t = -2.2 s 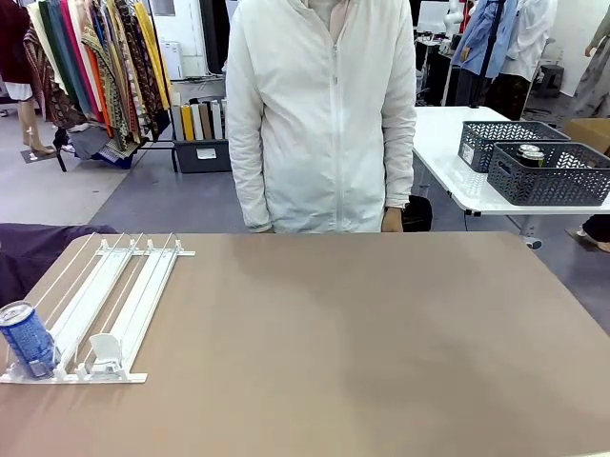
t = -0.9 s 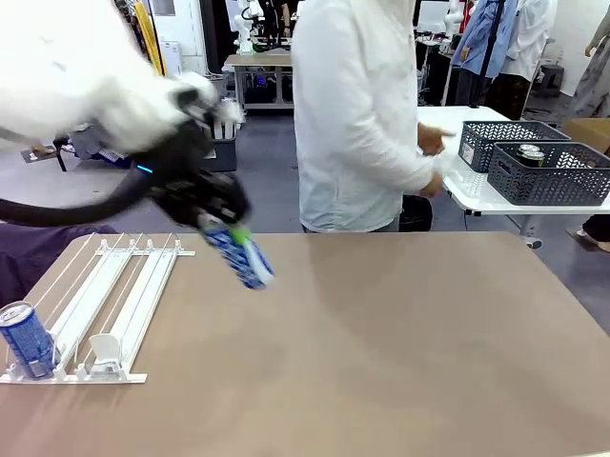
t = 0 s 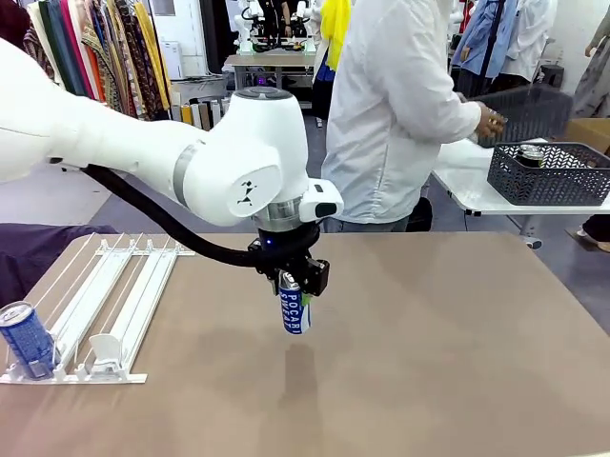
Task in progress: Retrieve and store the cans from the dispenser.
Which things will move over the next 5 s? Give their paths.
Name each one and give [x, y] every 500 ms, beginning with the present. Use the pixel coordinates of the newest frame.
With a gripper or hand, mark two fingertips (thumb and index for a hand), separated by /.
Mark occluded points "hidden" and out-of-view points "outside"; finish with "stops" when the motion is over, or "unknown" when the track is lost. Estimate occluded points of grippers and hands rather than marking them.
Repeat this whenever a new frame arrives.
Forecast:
blue Pocari Sweat can: [295, 303] [307, 307] [309, 309] [309, 309] [309, 309] [309, 309] [309, 309] [309, 309] [309, 309] [309, 309] [403, 266]
dark gray plastic basket: [518, 115] [562, 118] [498, 245] [510, 281] stops
hand on the left: [498, 115]/[505, 122] [507, 118]/[519, 127] [427, 185]/[430, 209] [434, 214]/[434, 240] outside outside outside outside [333, 216]/[333, 228] [339, 278]/[285, 307] [413, 242]/[410, 271]
hand on the right: [459, 95]/[468, 101] [507, 96]/[518, 99] [479, 179]/[492, 189] [489, 213]/[505, 227] [436, 222]/[447, 234] [382, 231]/[390, 242] [382, 232]/[390, 243] [394, 234]/[401, 245] [401, 230]/[409, 241] [418, 228]/[423, 239] [426, 229]/[431, 241]
robot's left gripper: [308, 304]/[280, 291] [320, 307]/[293, 296] [327, 302]/[291, 288] [323, 256]/[279, 243] [162, 163]/[132, 183] outside outside outside outside [8, 287]/outside [4, 277]/outside

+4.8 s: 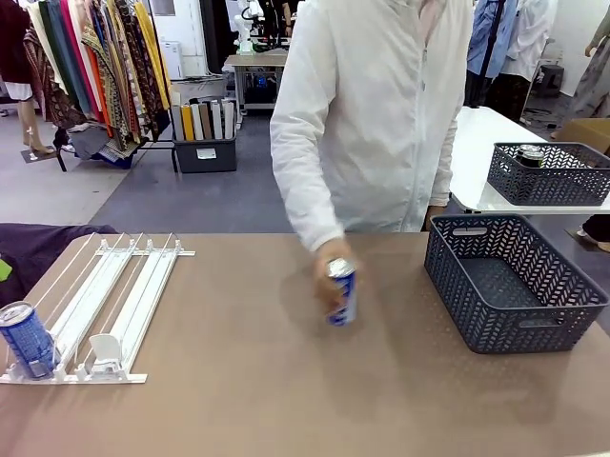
blue Pocari Sweat can: [341, 291] [496, 228] [501, 244] [506, 260] stops
blue Pocari Sweat can: [29, 341] [29, 341] [29, 341] [29, 341] [29, 341] [29, 341] [17, 330] [1, 315] hidden [33, 288] [115, 294]
hand on the left: [357, 271]/[339, 304] [498, 198]/[516, 222] [468, 194]/[478, 218] [439, 190]/[441, 215] [369, 214]/[367, 233] [299, 238]/[294, 252] outside outside [295, 244]/[288, 256] [314, 242]/[307, 255] [308, 242]/[301, 254]
hand on the right: [426, 229]/[431, 241] outside outside [414, 229]/[419, 241] [400, 231]/[407, 242] [387, 233]/[394, 244] [384, 232]/[391, 244] [386, 231]/[392, 243] [394, 232]/[401, 244] [407, 233]/[414, 244] [404, 234]/[411, 246]
robot's left gripper: [2, 277]/outside [11, 303]/outside [38, 306]/outside [46, 324]/outside [53, 332]/[1, 334] [47, 334]/[11, 336] [43, 327]/[6, 329] outside outside outside [274, 281]/[239, 274]

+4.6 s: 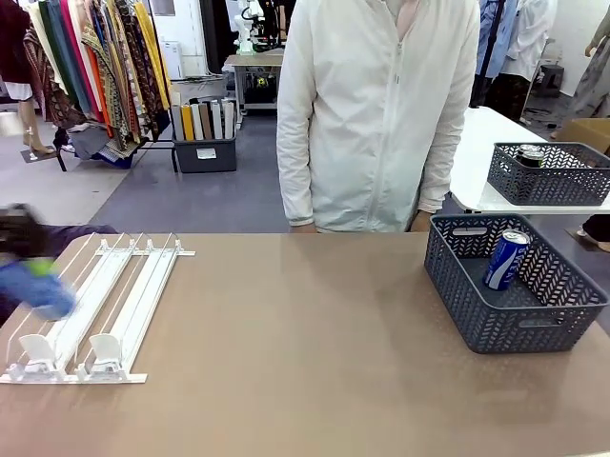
blue Pocari Sweat can: [33, 288] [135, 296] [236, 303] [318, 309] [319, 306] [320, 303] [321, 301] [321, 301] [321, 301] [378, 258] [465, 239]
hand on the left: [317, 242]/[311, 254] [306, 242]/[299, 254] [294, 241]/[288, 254] [285, 241]/[278, 253] outside outside outside [328, 206]/[316, 220] [335, 252]/[320, 265] [389, 240]/[383, 256] [473, 214]/[478, 232]
hand on the right: [410, 233]/[417, 245] [403, 234]/[410, 246] [396, 235]/[403, 247] [391, 236]/[397, 248] [390, 236]/[397, 248] [390, 236]/[397, 248] [390, 236]/[397, 247] [391, 235]/[397, 247] [395, 232]/[402, 243] [397, 229]/[406, 239] [400, 227]/[407, 236]
robot's left gripper: [46, 272]/outside [306, 285]/[272, 276] [330, 309]/[302, 292] [333, 310]/[304, 295] [333, 300]/[303, 296] [337, 300]/[307, 296] [346, 296]/[301, 290] [328, 246]/[278, 241] [188, 211]/[151, 230] [5, 204]/[2, 256] [11, 207]/[5, 257]

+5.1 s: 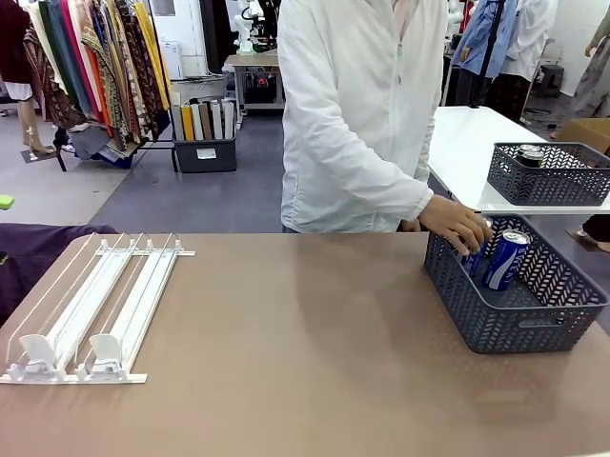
blue Pocari Sweat can: [506, 260] [506, 260] [506, 260] [506, 260] [505, 257] [501, 240] [497, 224] [525, 136] [505, 115] [487, 134] [494, 141]
blue Pocari Sweat can: [475, 248] [473, 255] [473, 257] [473, 257] [472, 254] [471, 239] [469, 223] [518, 132] [503, 111] [480, 130] [488, 137]
dark gray plastic basket: [512, 283] [512, 283] [512, 283] [512, 283] [511, 279] [509, 262] [507, 244] [544, 144] [523, 117] [501, 135] [509, 142]
hand on the left: [484, 221]/[490, 238] [379, 202]/[379, 213] [280, 236]/[274, 247] [269, 244]/[264, 255] [293, 237]/[291, 250] [360, 217]/[362, 235] [426, 197]/[434, 219] [502, 119]/[516, 132] [508, 104]/[520, 112] [467, 145]/[472, 155] [428, 191]/[427, 203]
hand on the right: [400, 227]/[408, 235] [389, 231]/[396, 242] [375, 233]/[382, 244] [380, 231]/[388, 241] [398, 225]/[407, 233] [434, 205]/[444, 213] [470, 185]/[482, 193] [491, 109]/[502, 112] outside outside outside

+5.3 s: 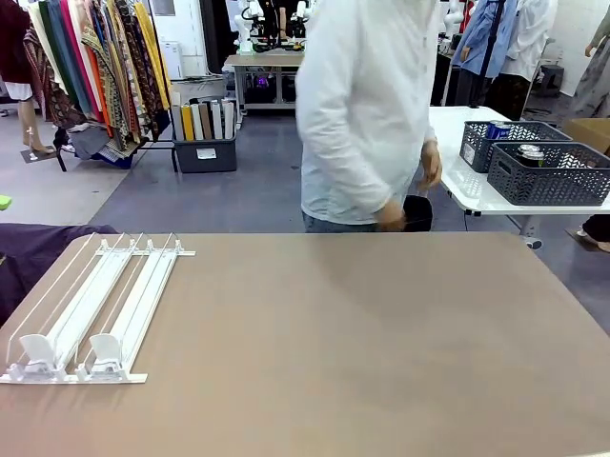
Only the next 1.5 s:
hand on the left: [404, 218]/[400, 231] [276, 245]/[270, 256] [257, 248]/[251, 259] outside
hand on the right: [427, 175]/[424, 188] [386, 231]/[393, 243] [376, 233]/[384, 245] [378, 236]/[386, 248]

